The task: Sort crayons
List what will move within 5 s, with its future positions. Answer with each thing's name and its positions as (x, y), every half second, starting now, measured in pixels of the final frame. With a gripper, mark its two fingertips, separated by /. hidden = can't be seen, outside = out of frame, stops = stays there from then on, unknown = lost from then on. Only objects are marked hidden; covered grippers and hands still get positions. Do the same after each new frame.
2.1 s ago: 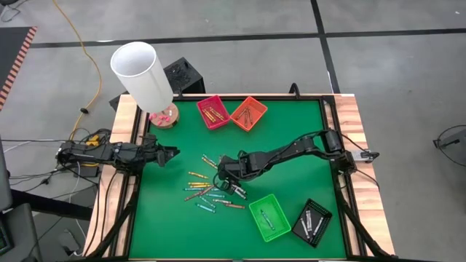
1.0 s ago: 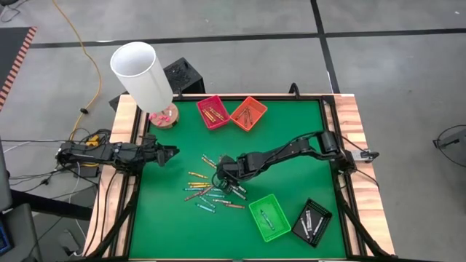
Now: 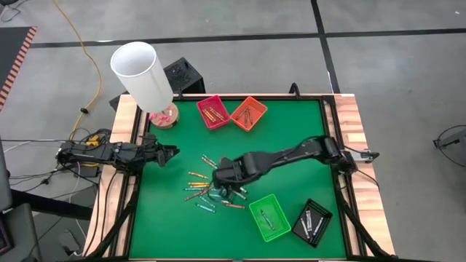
robot's right gripper: (233, 181)/(234, 181) (261, 207)/(261, 207) (274, 215)/(274, 215) (273, 214)/(273, 214) (269, 211)/(269, 211) (271, 213)/(271, 213) (276, 207)/(276, 207) (268, 213)/(268, 213) (269, 213)/(270, 213) (266, 216)/(268, 215) (244, 195)/(246, 193)

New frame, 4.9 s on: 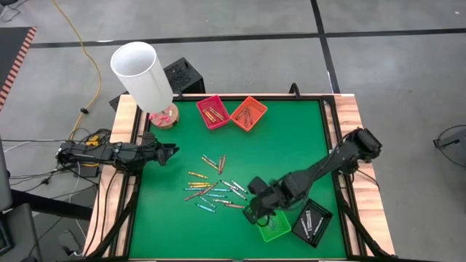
yellow crayon: (210, 163) (210, 163) (210, 163) hidden hidden hidden hidden hidden hidden hidden (205, 172)
reddish-brown crayon: (220, 164) hidden hidden hidden hidden hidden hidden hidden hidden hidden (231, 164)
reddish-brown crayon: (223, 163) hidden hidden hidden hidden hidden hidden hidden hidden hidden (234, 164)
robot's right gripper: (250, 206)/(252, 204) (224, 158)/(226, 156) (208, 153)/(209, 151) (206, 156)/(208, 153) (209, 158)/(211, 154) (209, 159)/(211, 154) (211, 159)/(213, 155) (207, 160)/(209, 156) (208, 163)/(210, 159) (207, 164)/(209, 160) (205, 165)/(206, 161)

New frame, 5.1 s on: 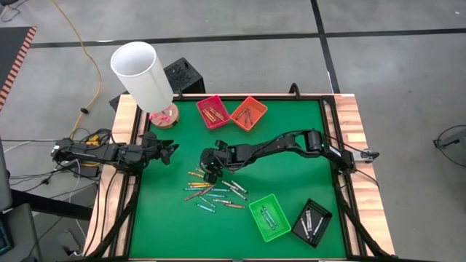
green crayon: hidden (205, 167) (205, 167) (206, 167) (209, 159) hidden hidden hidden hidden hidden (276, 213)
robot's right gripper: (205, 165)/(206, 161) (206, 170)/(207, 166) (208, 170)/(209, 166) (210, 167)/(210, 167) (212, 162)/(212, 162) (246, 191)/(246, 191) (272, 215)/(273, 215) (271, 215)/(272, 215) (270, 219)/(273, 218) (272, 223)/(275, 221) (249, 176)/(251, 174)

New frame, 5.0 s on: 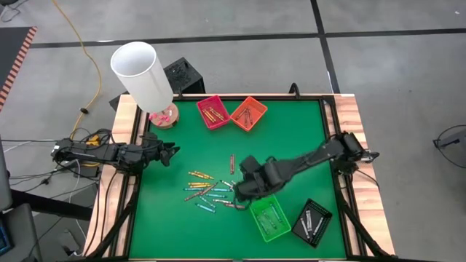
reddish-brown crayon: (234, 164) hidden hidden hidden hidden hidden hidden (256, 175) (267, 179) (273, 181) (279, 184)
robot's right gripper: (249, 176)/(251, 174) (238, 166)/(240, 164) (233, 165)/(235, 163) (233, 160)/(235, 159) (229, 157)/(231, 156) (230, 163)/(232, 161) (229, 165)/(231, 163) (226, 167)/(228, 165) (226, 167)/(230, 162) (228, 167)/(231, 164) (227, 165)/(227, 165)

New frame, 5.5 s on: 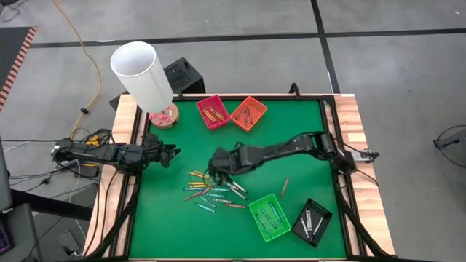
robot's right gripper: (225, 164)/(225, 164) (238, 132)/(238, 132) (249, 111)/(249, 111) (249, 114)/(249, 114) (248, 116)/(249, 115) (243, 119)/(248, 116) (256, 140)/(259, 136) (279, 163)/(284, 161) (285, 182)/(291, 183) (283, 187)/(288, 188) (285, 186)/(286, 186)

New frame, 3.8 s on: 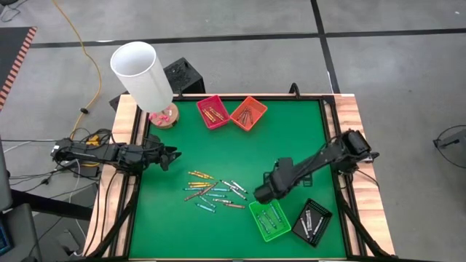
robot's right gripper: (287, 176)/(293, 176) (284, 186)/(289, 187) (285, 187)/(287, 187) (280, 185)/(281, 185) (266, 168)/(266, 168) (242, 138)/(242, 138) (248, 108)/(248, 108) (249, 114)/(250, 114) (245, 115)/(248, 115) (222, 134)/(224, 131) (203, 177)/(203, 173)

